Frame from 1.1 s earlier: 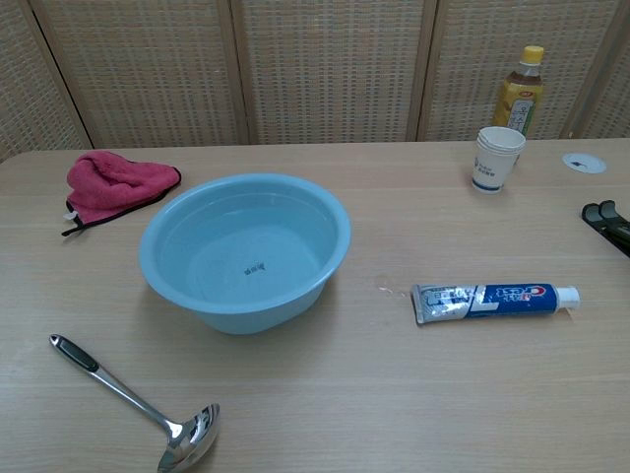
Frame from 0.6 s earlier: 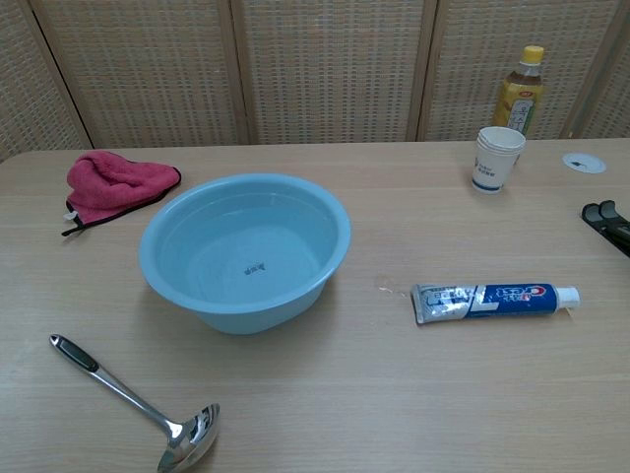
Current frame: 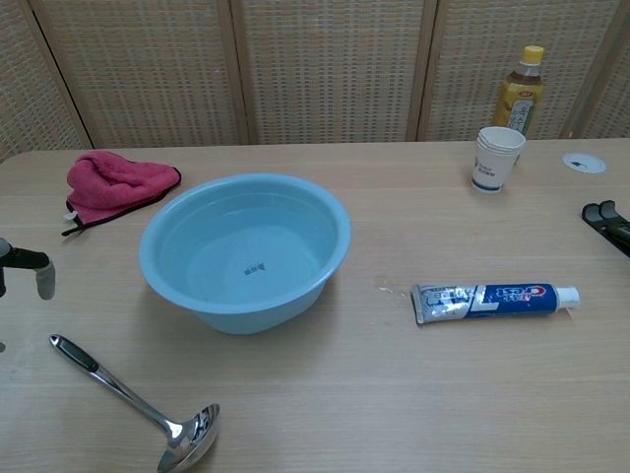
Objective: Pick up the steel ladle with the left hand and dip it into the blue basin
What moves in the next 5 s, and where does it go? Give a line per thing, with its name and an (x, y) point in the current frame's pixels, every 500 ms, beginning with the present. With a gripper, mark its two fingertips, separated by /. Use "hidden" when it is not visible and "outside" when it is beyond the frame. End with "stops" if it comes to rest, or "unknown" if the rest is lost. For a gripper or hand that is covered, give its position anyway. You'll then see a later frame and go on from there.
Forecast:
steel ladle with black handle: (146, 409) (146, 409) (146, 409) (147, 409) (142, 408) (134, 407) (124, 389) (142, 343) (187, 253) (217, 228) (237, 238)
left gripper: (46, 298)/(3, 347) (96, 337)/(65, 360) (103, 352)/(76, 370) (108, 360)/(87, 374) (105, 359)/(88, 371) (97, 355)/(83, 364) (83, 326)/(68, 337) (93, 273)/(78, 284) (134, 200)/(122, 208) (163, 187)/(155, 193) (185, 195)/(177, 199)

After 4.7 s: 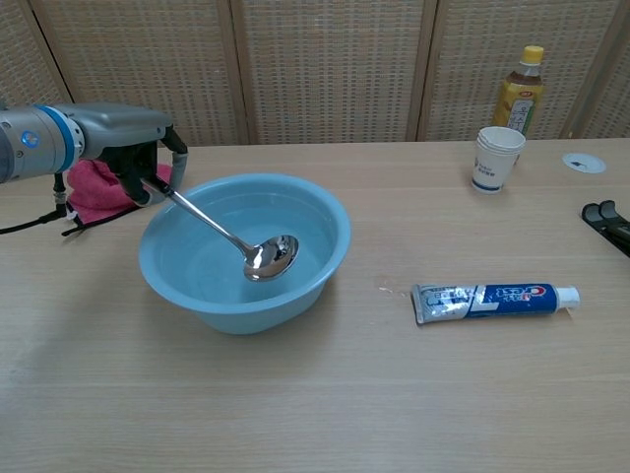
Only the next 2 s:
steel ladle with black handle: (224, 229) (245, 244) (250, 246) (251, 235) (247, 211)
left gripper: (172, 189)/(164, 195) (194, 198)/(186, 202) (201, 200)/(193, 204) (200, 187)/(192, 191) (191, 159)/(183, 164)

